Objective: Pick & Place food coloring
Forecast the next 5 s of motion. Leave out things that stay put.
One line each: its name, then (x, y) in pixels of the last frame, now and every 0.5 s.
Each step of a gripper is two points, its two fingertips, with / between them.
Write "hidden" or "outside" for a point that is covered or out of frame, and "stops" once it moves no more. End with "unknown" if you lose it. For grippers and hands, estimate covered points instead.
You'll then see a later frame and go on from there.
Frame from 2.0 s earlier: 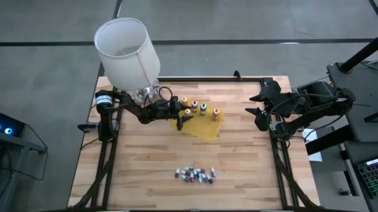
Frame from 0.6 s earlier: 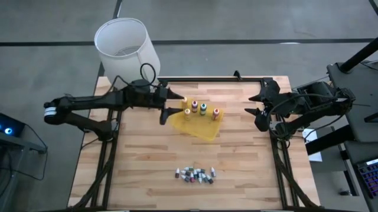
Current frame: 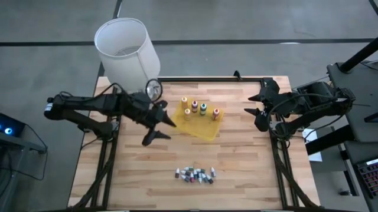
robot's left gripper: (176, 127)/(172, 138) (176, 157)/(170, 167) (177, 171)/(169, 178) (181, 176)/(172, 181) (184, 171)/(176, 177) (179, 169)/(173, 176) (178, 167)/(173, 174) (178, 167)/(174, 173) (179, 168)/(175, 174) (179, 168)/(175, 174) (174, 168)/(171, 175)

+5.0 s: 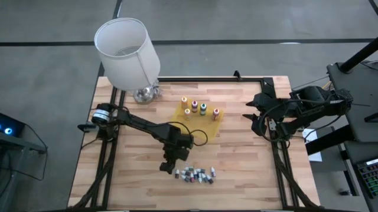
robot's left gripper: (174, 168)/(171, 175) (167, 170)/(172, 176) (178, 172)/(186, 175) (170, 169)/(179, 172) (172, 171)/(181, 172) (177, 177)/(186, 179) (173, 174)/(181, 176) (171, 174)/(180, 176) stops

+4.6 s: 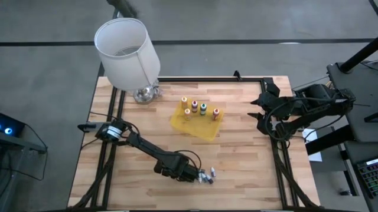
small dark red food coloring bottle: hidden hidden hidden hidden hidden (219, 162) (223, 156) (226, 151) stops
robot's left gripper: (171, 175)/(179, 178) (172, 177)/(178, 178) (175, 176)/(177, 177) (179, 177)/(181, 178) (201, 174)/(203, 176) (220, 161)/(221, 163) (226, 151)/(226, 154) stops
robot's right gripper: (248, 114)/(250, 104) (248, 114)/(250, 104) (248, 114)/(250, 104) (248, 114)/(250, 104) (247, 126)/(247, 116) (248, 140)/(243, 130) (246, 142)/(239, 131) (241, 150)/(234, 140) (235, 153)/(227, 143) (234, 155)/(226, 145) (233, 158)/(225, 148)

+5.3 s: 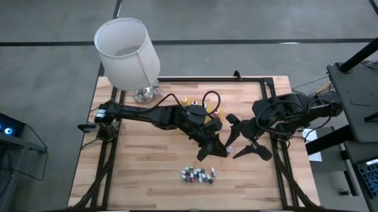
small dark red food coloring bottle: (227, 151) (227, 152) (227, 152) (228, 152) (229, 153) (225, 148) (221, 140) (216, 132) (211, 129) (204, 127) hidden
robot's left gripper: (228, 153)/(227, 155) (228, 153)/(227, 155) (227, 154)/(227, 155) (228, 151)/(227, 156) (217, 151)/(216, 159) (206, 142)/(205, 151) (199, 141)/(198, 150) (187, 141)/(186, 149) (184, 137)/(184, 145) stops
robot's right gripper: (233, 158)/(226, 149) (231, 156)/(227, 151) (229, 154)/(228, 152) (230, 154)/(228, 152) (231, 154)/(229, 152) (226, 148)/(225, 145) (221, 147)/(220, 145) (217, 134)/(217, 133) (215, 124)/(215, 122) (204, 127)/(204, 125) (204, 126)/(205, 124)

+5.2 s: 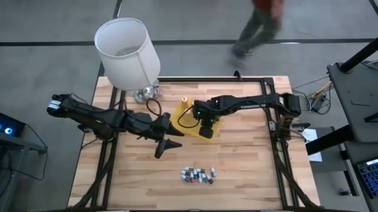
robot's left gripper: (184, 136)/(183, 145) (182, 133)/(180, 142) (182, 132)/(180, 142) (182, 132)/(180, 141) (182, 132)/(180, 141) (182, 132)/(180, 141) (182, 132)/(180, 141) (182, 132)/(180, 141) (179, 131)/(177, 140) (172, 128)/(169, 137) (172, 131)/(170, 139)
robot's right gripper: (203, 124)/(203, 123) (199, 124)/(199, 122) (195, 123)/(196, 121) (197, 122)/(197, 121) (196, 122)/(197, 120) (198, 122)/(199, 120) (198, 122)/(199, 120) (197, 122)/(199, 118) (205, 125)/(206, 120) (208, 138)/(208, 133) (213, 154)/(212, 148)

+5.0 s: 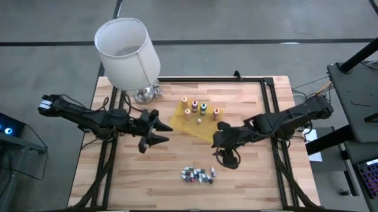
robot's left gripper: (172, 131)/(170, 139) (172, 133)/(169, 140) (173, 127)/(172, 131) stops
robot's right gripper: (213, 154)/(212, 148) (211, 157)/(210, 152) (210, 156)/(210, 152) (210, 156)/(209, 153) (210, 164)/(210, 159) (208, 178)/(209, 170) (208, 183)/(211, 176) (213, 177)/(219, 174) (210, 173)/(217, 171) (211, 174)/(217, 172) (214, 173)/(220, 172)

